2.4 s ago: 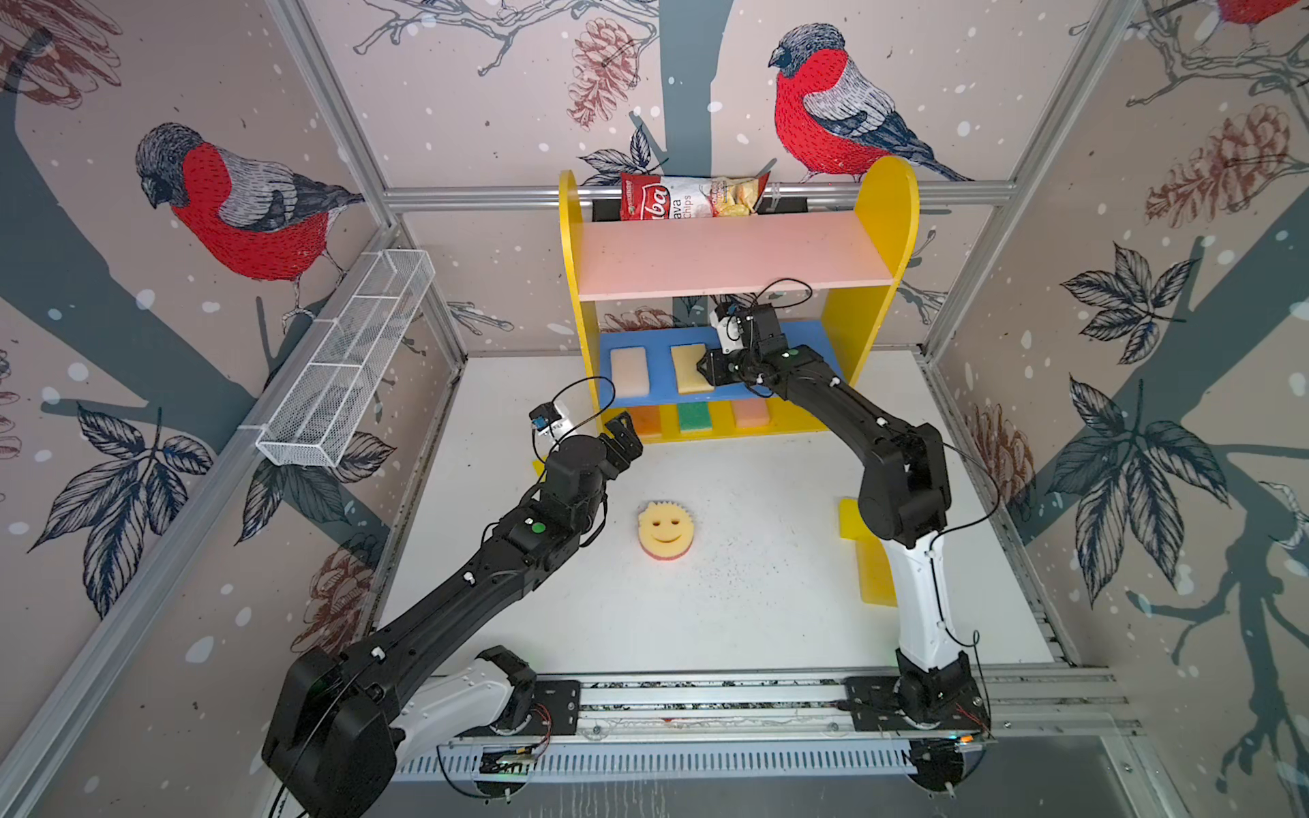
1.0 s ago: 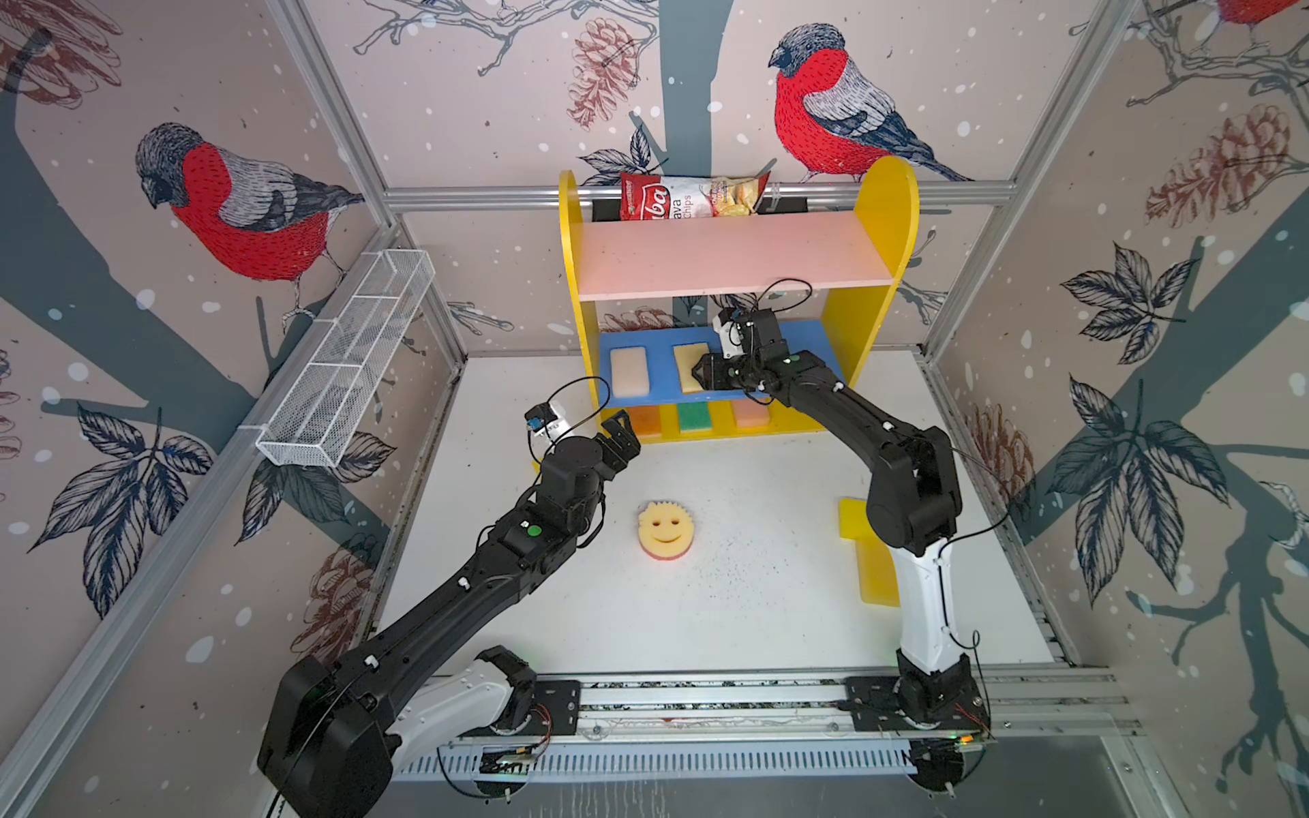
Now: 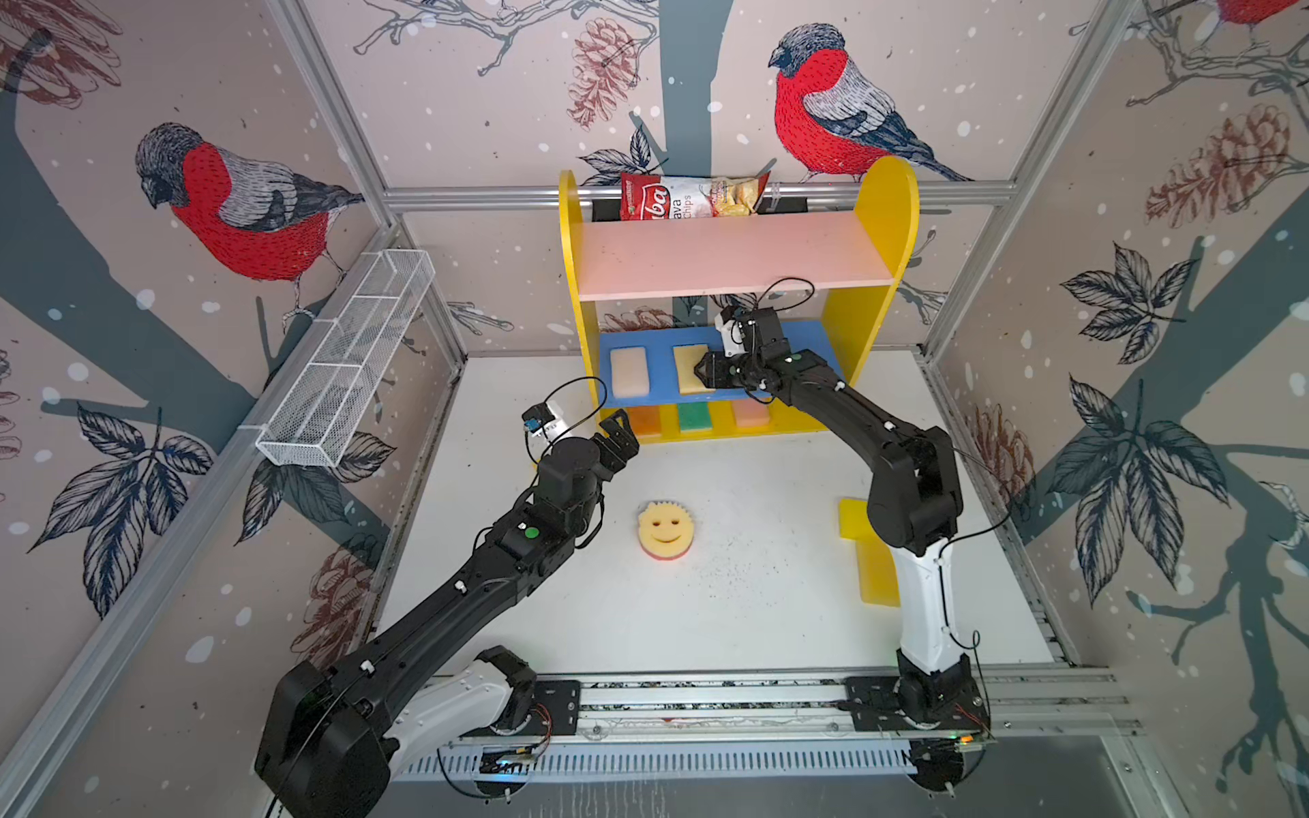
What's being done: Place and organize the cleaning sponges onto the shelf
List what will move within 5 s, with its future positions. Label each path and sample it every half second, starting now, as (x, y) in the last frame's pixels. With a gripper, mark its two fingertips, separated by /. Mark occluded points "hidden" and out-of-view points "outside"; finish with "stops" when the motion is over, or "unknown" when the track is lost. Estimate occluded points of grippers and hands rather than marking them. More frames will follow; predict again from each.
bright yellow sponge: (556, 468) (556, 468) (556, 468) (556, 468) (556, 468) (556, 463) (555, 454) (579, 451) (621, 453) (673, 437) (711, 417)
robot's left gripper: (583, 439)/(622, 413) (583, 439)/(622, 413) (524, 464)/(568, 432) (517, 507)/(554, 474) (529, 497)/(562, 469) (540, 492)/(559, 474) (552, 474)/(553, 472) (579, 466)/(581, 465) (615, 465)/(617, 465) (662, 455)/(663, 455) (711, 408)/(713, 408)
robot's right gripper: (694, 370)/(712, 370) (691, 371)/(712, 371) (720, 357)/(748, 358) (763, 423)/(791, 427) (785, 456)/(815, 462) (782, 463)/(811, 469) (781, 466)/(809, 472) (764, 467)/(785, 469) (723, 514)/(744, 508) (749, 448)/(771, 453) (731, 422)/(757, 427)

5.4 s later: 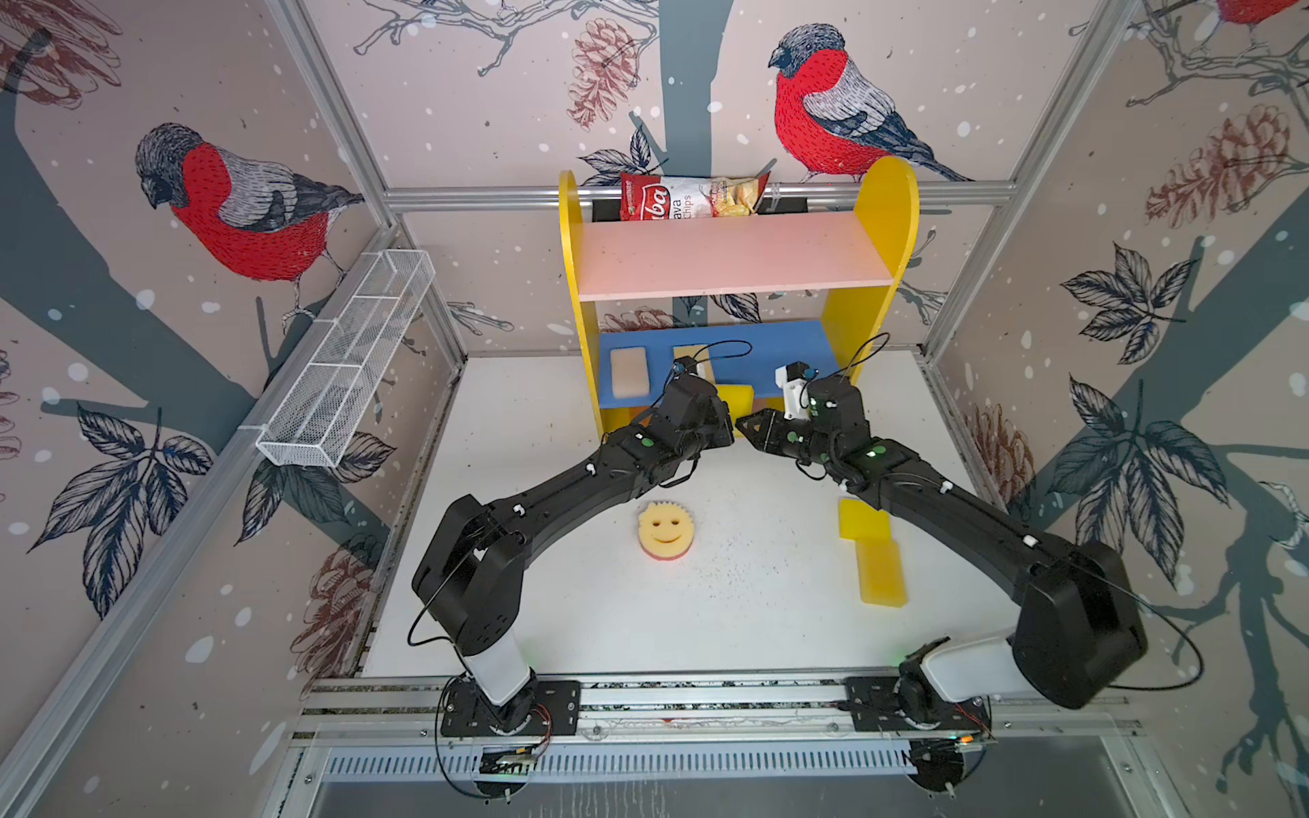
bright yellow sponge: (732, 405) (747, 382) (761, 376) (754, 375) stops
robot's left gripper: (724, 416)/(725, 416) (696, 420)/(732, 413) (612, 422)/(659, 407) (541, 443)/(587, 419) (527, 447)/(575, 420) stops
robot's right gripper: (737, 422)/(746, 424) (758, 395)/(759, 395) (769, 386)/(770, 386) (768, 386)/(769, 386) (774, 379)/(775, 379) (767, 373)/(773, 373) (767, 375)/(776, 375) (765, 375)/(777, 376) (766, 374)/(780, 375) (774, 364)/(775, 365) (760, 390)/(761, 390)

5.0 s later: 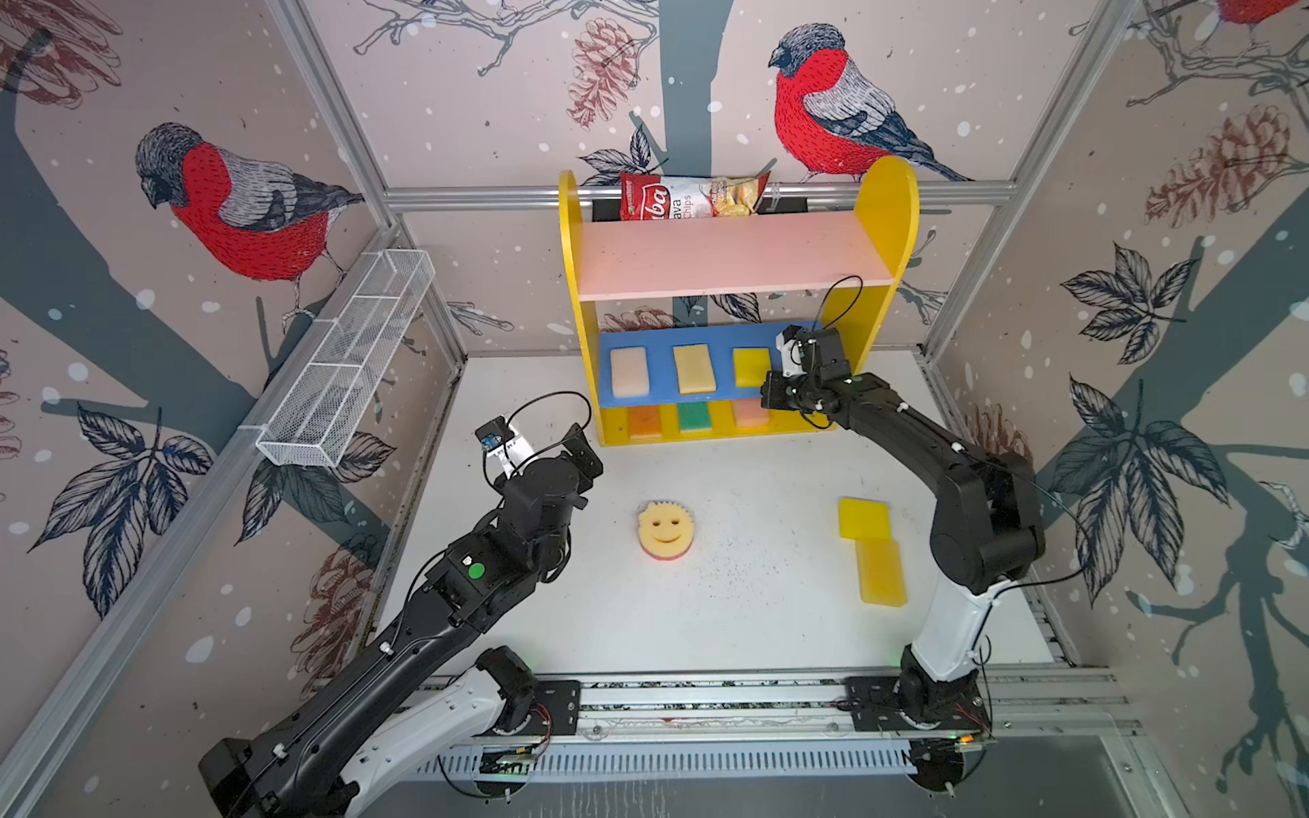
bright yellow sponge: (863, 519) (863, 519) (863, 519) (863, 519) (863, 519) (863, 519) (805, 513) (785, 505) (775, 498) (761, 489) (749, 476)
robot's left gripper: (530, 454)/(577, 427) (529, 454)/(576, 427) (534, 454)/(580, 429) (588, 531)/(634, 518) (625, 523)/(670, 515) (655, 488)/(700, 484) (685, 482)/(727, 480) (675, 480)/(717, 477) (708, 485)/(738, 485) (698, 486)/(730, 486) (710, 486)/(739, 485)
robot's right gripper: (760, 390)/(761, 390) (763, 383)/(764, 383) (768, 384)/(769, 384) (776, 380)/(800, 384) (801, 403)/(834, 410) (869, 479)/(905, 502) (814, 493)/(839, 506) (761, 461)/(789, 467) (794, 516)/(812, 523) (744, 464)/(766, 470) (761, 494)/(778, 498)

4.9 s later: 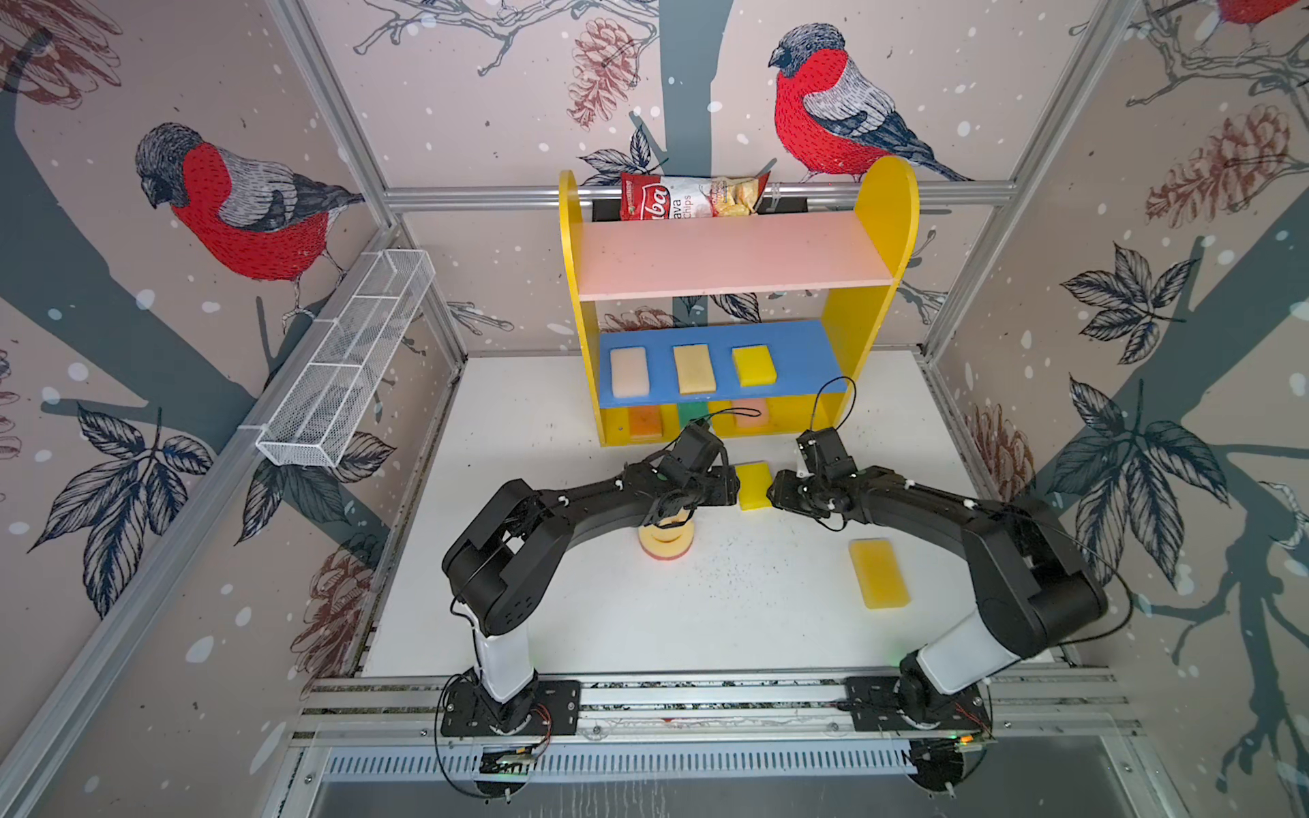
bright yellow sponge: (753, 485) (732, 444) (708, 377) (675, 289) (638, 251) (625, 249) (619, 252) stops
robot's left gripper: (709, 486)/(740, 485) (697, 468)/(725, 466) (614, 430)/(650, 421) (547, 446)/(585, 429) (529, 463)/(569, 443) (528, 469)/(569, 448) (527, 472)/(568, 451) (526, 472)/(568, 450) (528, 472)/(571, 451) (533, 469)/(577, 448) (568, 462)/(616, 446)
robot's right gripper: (767, 494)/(787, 499) (750, 459)/(751, 460) (735, 399)/(736, 399) (696, 287)/(697, 287) (655, 262)/(656, 262) (642, 272)/(643, 273) (638, 270)/(645, 273) (638, 266)/(648, 271) (634, 261)/(649, 268) (662, 270)/(683, 277) (775, 365)/(813, 374)

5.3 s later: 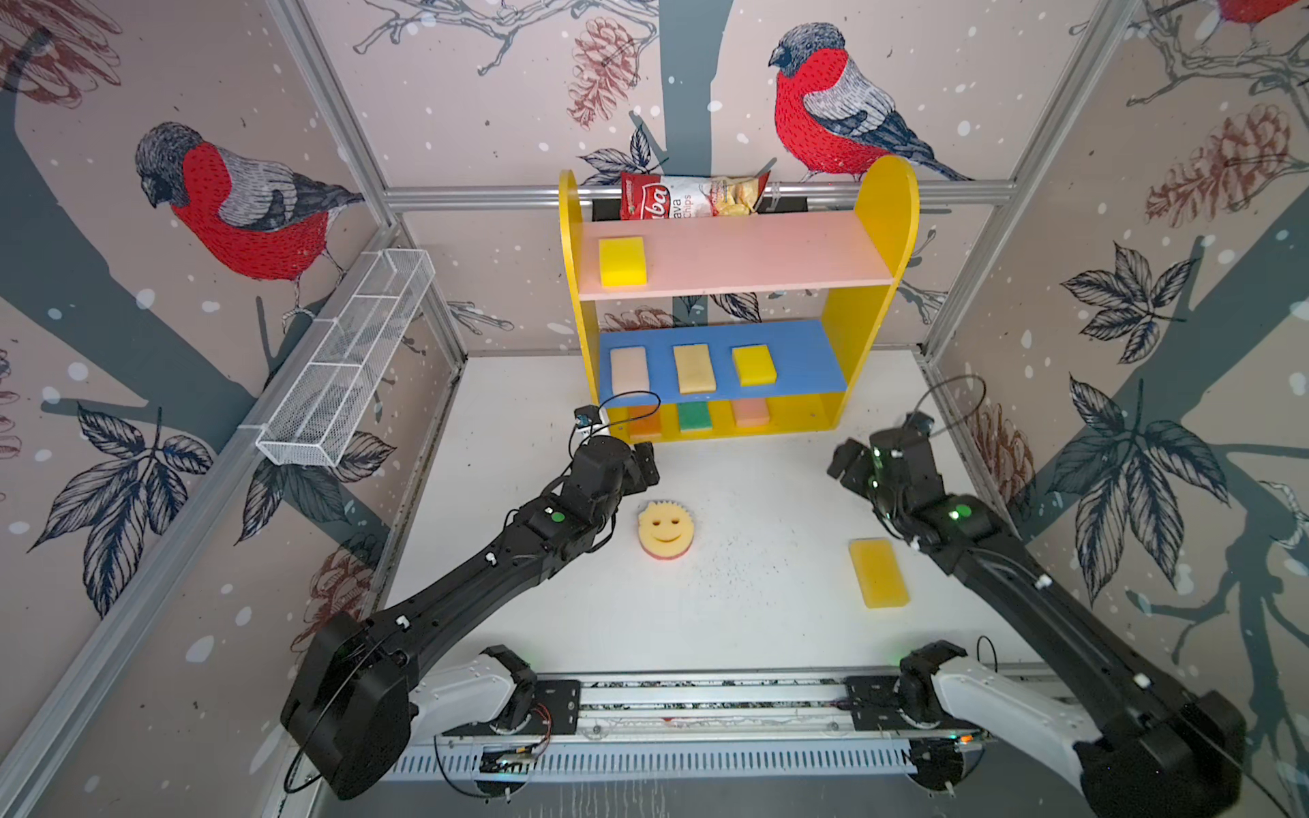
long orange-yellow sponge: (880, 573) (847, 559) (806, 542) (761, 519) (761, 519) (741, 501) (724, 474) (709, 445) (710, 425) (716, 407) (720, 397)
robot's left gripper: (606, 457)/(650, 446) (627, 453)/(669, 444) (627, 454)/(669, 445) (627, 451)/(669, 442) (634, 453)/(675, 444) (643, 455)/(682, 446) (660, 449)/(699, 438) (695, 426)/(704, 423) (697, 409)/(700, 409) (705, 377)/(707, 376) (711, 375)/(713, 374)
robot's right gripper: (839, 450)/(883, 475) (861, 533)/(898, 567) (789, 513)/(819, 536) (754, 452)/(783, 472) (768, 509)/(796, 516) (753, 509)/(755, 509) (732, 461)/(733, 461) (715, 446)/(715, 446) (723, 427)/(743, 433) (730, 411)/(749, 415) (713, 403)/(728, 407)

